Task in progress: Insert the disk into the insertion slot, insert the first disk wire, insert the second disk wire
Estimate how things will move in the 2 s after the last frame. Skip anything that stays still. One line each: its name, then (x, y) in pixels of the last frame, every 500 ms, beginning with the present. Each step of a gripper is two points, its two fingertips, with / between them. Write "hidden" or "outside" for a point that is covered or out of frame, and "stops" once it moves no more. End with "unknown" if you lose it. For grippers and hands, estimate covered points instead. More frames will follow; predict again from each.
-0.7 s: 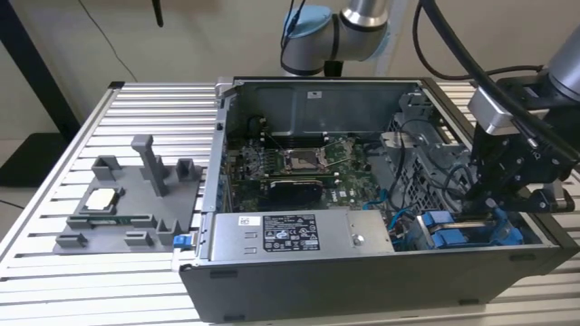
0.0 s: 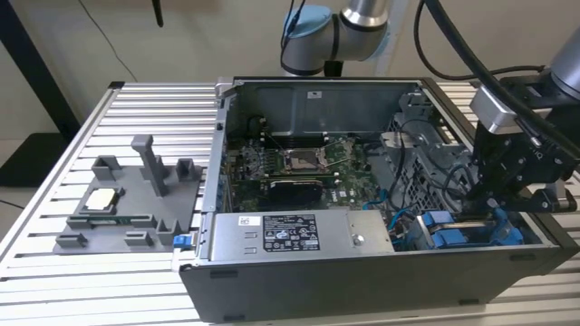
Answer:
gripper: (475, 199)/(481, 208) (479, 193)/(485, 202) (485, 184)/(492, 194) (490, 178)/(496, 187) (490, 178)/(496, 187)

